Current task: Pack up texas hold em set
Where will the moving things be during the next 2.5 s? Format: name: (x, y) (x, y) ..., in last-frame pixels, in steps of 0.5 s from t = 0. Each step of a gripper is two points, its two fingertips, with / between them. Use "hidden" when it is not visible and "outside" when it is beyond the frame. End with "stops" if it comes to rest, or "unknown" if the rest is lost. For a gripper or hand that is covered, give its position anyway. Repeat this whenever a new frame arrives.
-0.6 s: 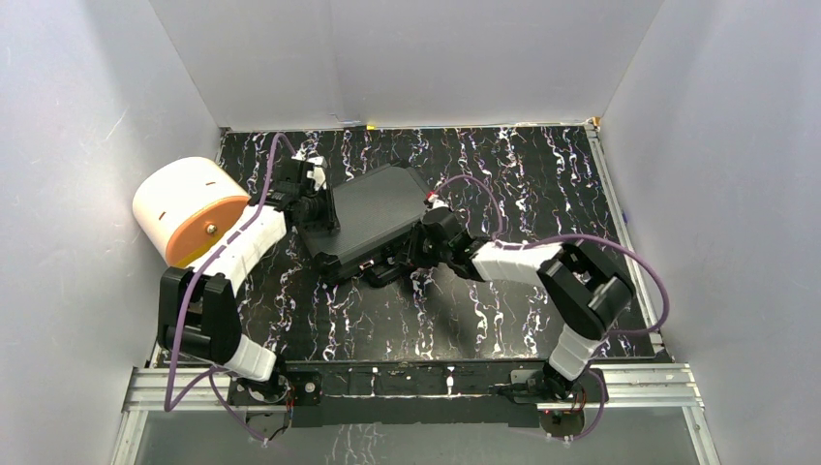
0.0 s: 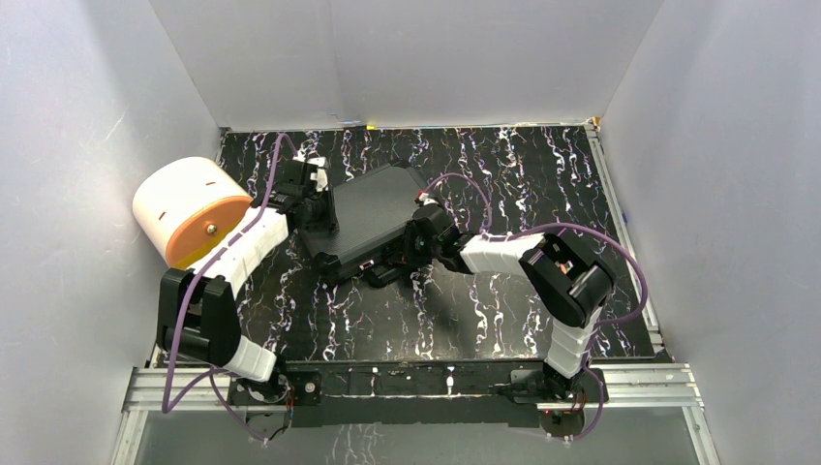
robot's left gripper: (333, 228)/(337, 228) (334, 228)/(338, 228) (332, 227)/(337, 226) (313, 207)/(339, 204) (251, 205)/(293, 199) (193, 218)/(241, 205)
robot's right gripper: (393, 258)/(395, 258) (394, 259)/(394, 259) (390, 256)/(392, 256) (418, 233)/(436, 231) (530, 199)/(573, 209) (572, 198)/(617, 211)

